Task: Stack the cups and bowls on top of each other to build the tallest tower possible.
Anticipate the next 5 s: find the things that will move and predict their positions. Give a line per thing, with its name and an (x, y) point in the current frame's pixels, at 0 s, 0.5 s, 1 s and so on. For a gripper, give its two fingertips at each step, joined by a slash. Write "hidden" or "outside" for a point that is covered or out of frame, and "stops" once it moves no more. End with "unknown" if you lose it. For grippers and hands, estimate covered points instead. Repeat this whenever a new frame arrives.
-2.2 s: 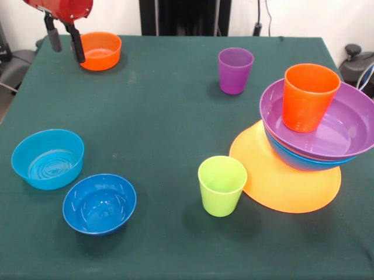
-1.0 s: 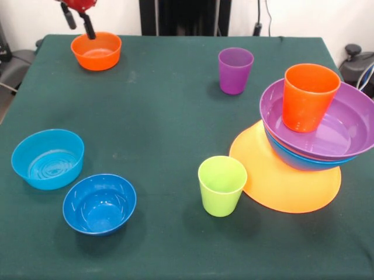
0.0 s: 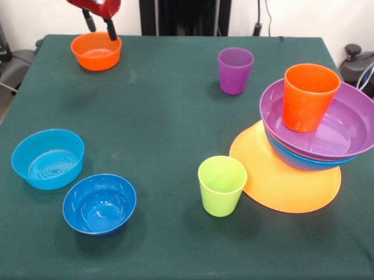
gripper: (112, 38)/(97, 31) (120, 52)/(104, 47) (142, 71)/(128, 67) (151, 74)/(137, 70) (141, 70)/(126, 65) (115, 50)/(100, 44) (109, 46)/(95, 40) (118, 49)/(105, 44) (127, 46)/(114, 41) (128, 46)/(115, 41) (131, 49)/(119, 45)

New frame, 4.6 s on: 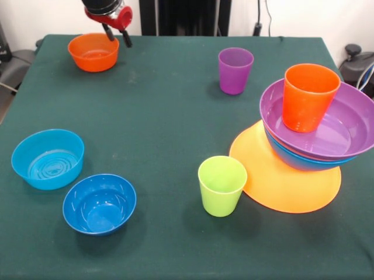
small orange bowl: (93, 52) (99, 45) (109, 39) (108, 38) (110, 43) (103, 49) (94, 52) (88, 55) (79, 57) (87, 57) (121, 52)
gripper: (128, 46)/(115, 41) (134, 52)/(121, 47) (138, 59)/(125, 55) (139, 59)/(126, 55) (134, 59)/(120, 55) (124, 59)/(114, 56) (117, 58)/(117, 58) (105, 54)/(105, 54) (96, 47)/(96, 47) (106, 44)/(106, 44) (145, 36)/(145, 36)

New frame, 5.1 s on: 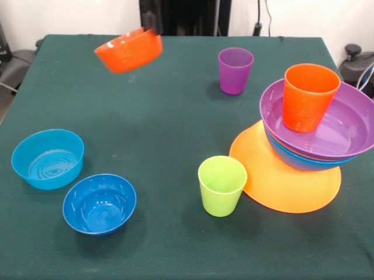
small orange bowl: (129, 50) (176, 23) (251, 22) (302, 23) (301, 26) (278, 25) (289, 8) (296, 7) (281, 11) (269, 16) (287, 27)
gripper: (153, 34)/(153, 34) (198, 6)/(198, 6) outside outside outside outside outside outside outside (312, 2)/(312, 2) (336, 16)/(336, 16)

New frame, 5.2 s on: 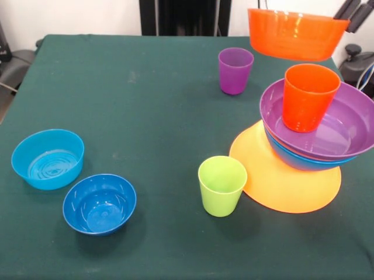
small orange bowl: (298, 34) (305, 54) (307, 61) (318, 59) (332, 59) (342, 57) (345, 58) (345, 59) (346, 54) (351, 41) (349, 39)
gripper: (350, 27)/(350, 27) (354, 51)/(354, 51) (349, 67)/(349, 67) (362, 67)/(362, 67) outside outside outside outside outside outside outside

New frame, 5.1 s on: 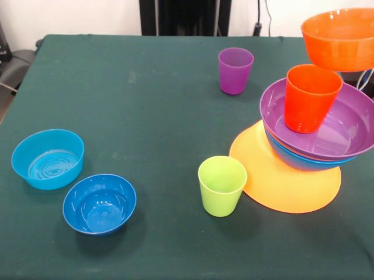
small orange bowl: (349, 40) (340, 41) (331, 39) (327, 43) (316, 56) (306, 59) (303, 59) stops
gripper: outside outside outside outside (366, 52)/(366, 52) (353, 63)/(353, 63) (350, 63)/(350, 63) stops

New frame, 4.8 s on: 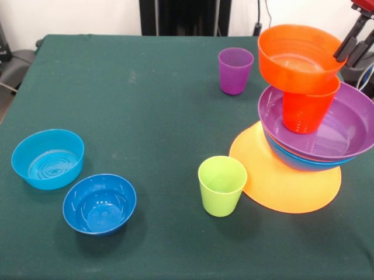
small orange bowl: (301, 59) (305, 59) (308, 60) (311, 61) (315, 62) (323, 61) (329, 56) (328, 57) (324, 54) (319, 53) (316, 54)
gripper: (348, 64)/(348, 64) (353, 66)/(353, 66) (356, 72)/(356, 72) (359, 73)/(359, 73) (362, 71)/(362, 71) outside outside outside outside (371, 48)/(371, 48) (363, 51)/(363, 51)

